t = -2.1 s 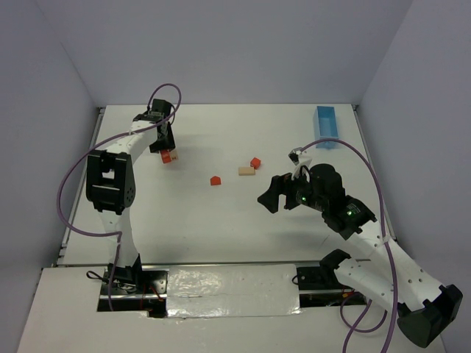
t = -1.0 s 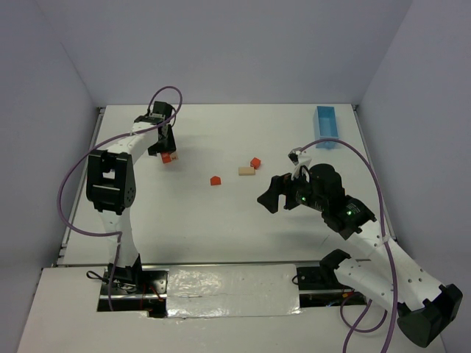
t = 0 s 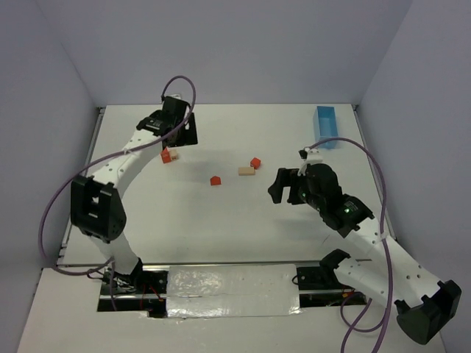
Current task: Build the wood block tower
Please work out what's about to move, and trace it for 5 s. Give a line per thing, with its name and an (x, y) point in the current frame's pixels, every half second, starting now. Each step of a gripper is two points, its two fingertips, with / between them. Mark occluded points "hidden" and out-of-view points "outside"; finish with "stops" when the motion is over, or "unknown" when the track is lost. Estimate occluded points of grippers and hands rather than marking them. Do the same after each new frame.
red cube: (255, 163) (255, 163) (255, 163) (255, 163) (250, 161) (209, 145) (176, 141) (175, 148) stops
robot's left gripper: (168, 143)/(192, 141) (244, 145)/(263, 153) (255, 154)/(268, 162) (255, 158)/(263, 163) (254, 157)/(260, 162) (204, 131)/(212, 131) (173, 139)/(180, 137) (170, 144)/(178, 142) stops
robot's right gripper: (269, 189)/(293, 187) (288, 186)/(312, 188) (283, 190)/(307, 191) (279, 194)/(303, 193) (278, 194)/(302, 193) (277, 195)/(301, 193) (275, 195)/(298, 193) (273, 196)/(296, 193) stops

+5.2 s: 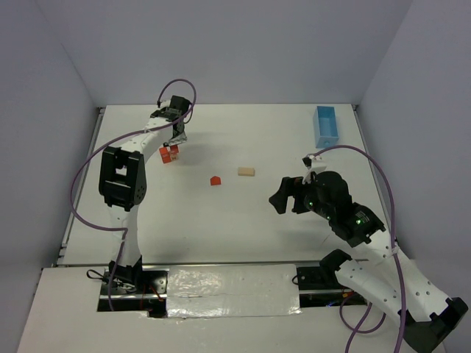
robot's left gripper: (168, 145)/(176, 143) (168, 145)/(176, 142) (167, 147)/(176, 145) (167, 148)/(177, 145) (168, 145)/(178, 142) (174, 135)/(174, 135) (185, 127)/(185, 127) (182, 140)/(182, 140) (179, 145)/(179, 145) stops

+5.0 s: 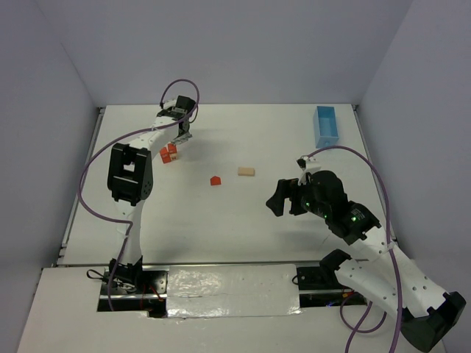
robot's left gripper: (177, 142)/(177, 142) (175, 145)/(175, 145) (176, 146)/(176, 146) (175, 134)/(175, 134) (161, 123)/(161, 123) (165, 133)/(165, 133) (167, 141)/(167, 141) (168, 145)/(168, 145) (170, 132)/(170, 132) (170, 149)/(170, 149) (172, 164)/(172, 164)

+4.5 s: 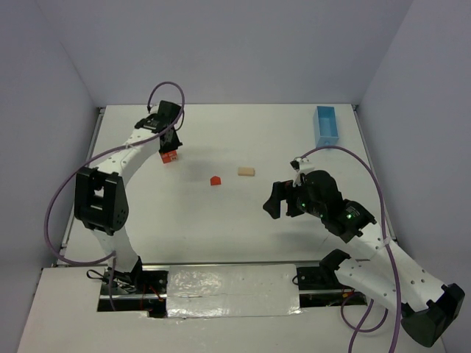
robot's left gripper: (170, 149)/(170, 149) (172, 164)/(172, 164) (173, 164)/(173, 164) (174, 154)/(174, 154) (173, 158)/(173, 158) (145, 157)/(145, 157) (146, 158)/(146, 158) (150, 150)/(150, 150) (154, 150)/(154, 150) stops

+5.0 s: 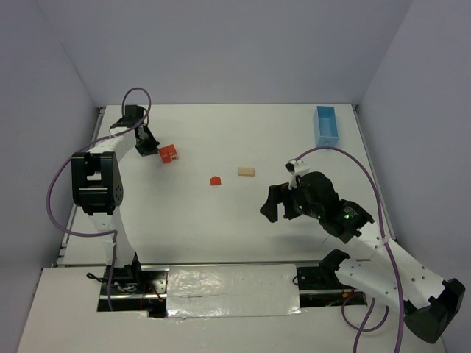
plain wood rectangular block: (247, 171) (247, 171) (247, 171) (247, 171) (247, 171) (246, 171) (243, 170) (210, 138) (161, 133) (163, 141) (165, 143)
robot's left gripper: (156, 152)/(156, 152) (157, 150)/(157, 150) (153, 154)/(153, 154) (177, 137)/(181, 137) (230, 160)/(252, 159) (236, 166)/(255, 166) (236, 169)/(251, 169) (204, 136)/(221, 133) (152, 136)/(167, 131) (154, 140)/(169, 135) (157, 143)/(172, 138)
robot's right gripper: (261, 210)/(282, 202) (261, 210)/(282, 203) (260, 210)/(282, 203) (264, 206)/(287, 200) (281, 195)/(305, 195) (278, 200)/(301, 198) (275, 203)/(299, 200) (274, 204)/(297, 200) (270, 207)/(293, 202) stops

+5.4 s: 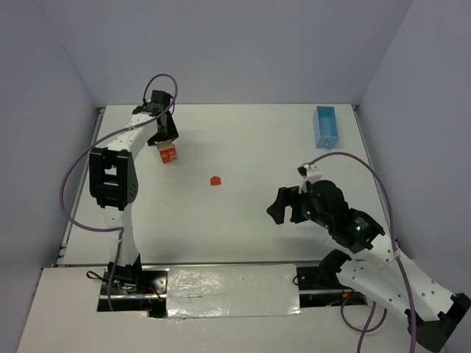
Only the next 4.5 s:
robot's left gripper: (156, 144)/(171, 140) (157, 144)/(172, 139) (157, 144)/(172, 140) (157, 144)/(172, 140) (158, 145)/(173, 141) (156, 149)/(173, 144) (155, 146)/(175, 140) (153, 141)/(175, 136) (157, 149)/(178, 144) (158, 153)/(179, 149)

